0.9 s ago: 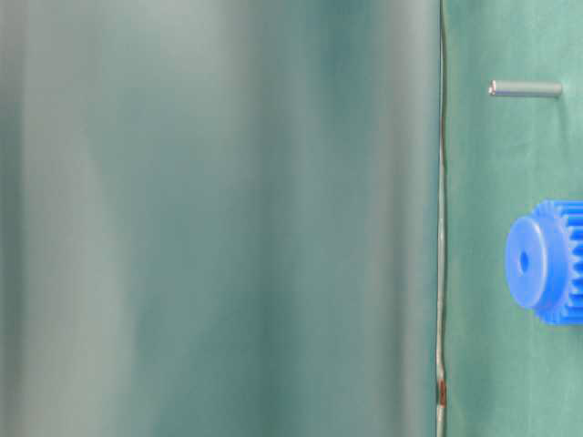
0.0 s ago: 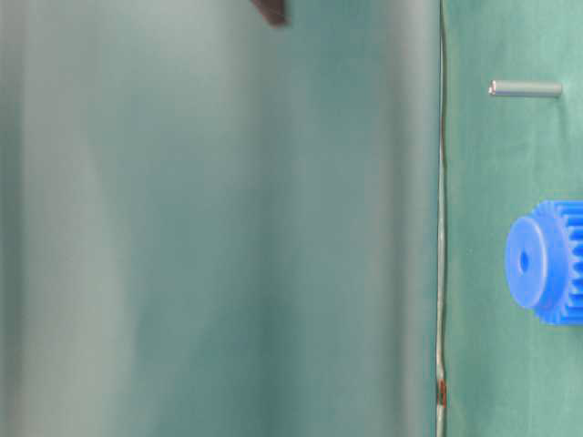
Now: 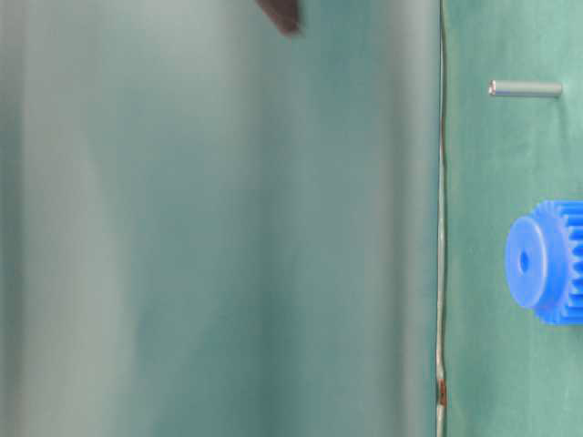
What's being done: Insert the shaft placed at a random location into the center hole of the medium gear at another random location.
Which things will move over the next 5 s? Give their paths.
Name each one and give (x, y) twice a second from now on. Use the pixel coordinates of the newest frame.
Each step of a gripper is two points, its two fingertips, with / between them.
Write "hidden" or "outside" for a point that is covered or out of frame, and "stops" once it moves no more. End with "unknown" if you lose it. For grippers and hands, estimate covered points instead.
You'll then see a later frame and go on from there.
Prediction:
silver metal shaft: (526, 88) (526, 88) (526, 88) (524, 89) (495, 103) (452, 123) (427, 196) (440, 265) (482, 263) (488, 269) (483, 267)
black robot gripper: (292, 32)/(285, 29) (466, 83)/(439, 78) (508, 93)/(481, 87) (510, 95)/(497, 90) (478, 108)/(472, 105) (435, 127)/(430, 124) (408, 201)/(403, 197) (420, 271)/(415, 266) (463, 270)/(458, 264) (471, 279)/(465, 272) (465, 277)/(459, 270)

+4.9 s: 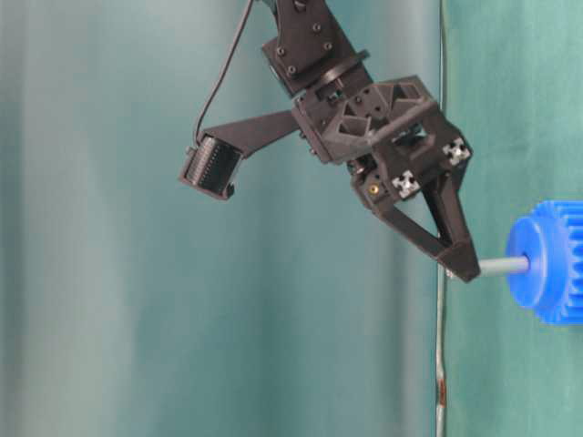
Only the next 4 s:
silver metal shaft: (488, 268) (461, 263) (479, 264) (470, 265) (455, 267) (469, 267) (503, 264) (527, 261) (530, 260)
black robot gripper: (470, 278)/(464, 271) (443, 272)/(437, 266) (461, 273)/(456, 267) (453, 273)/(447, 267) (437, 275)/(432, 269) (452, 275)/(446, 269) (486, 274)/(480, 267) (511, 270)/(505, 265) (516, 270)/(509, 264)

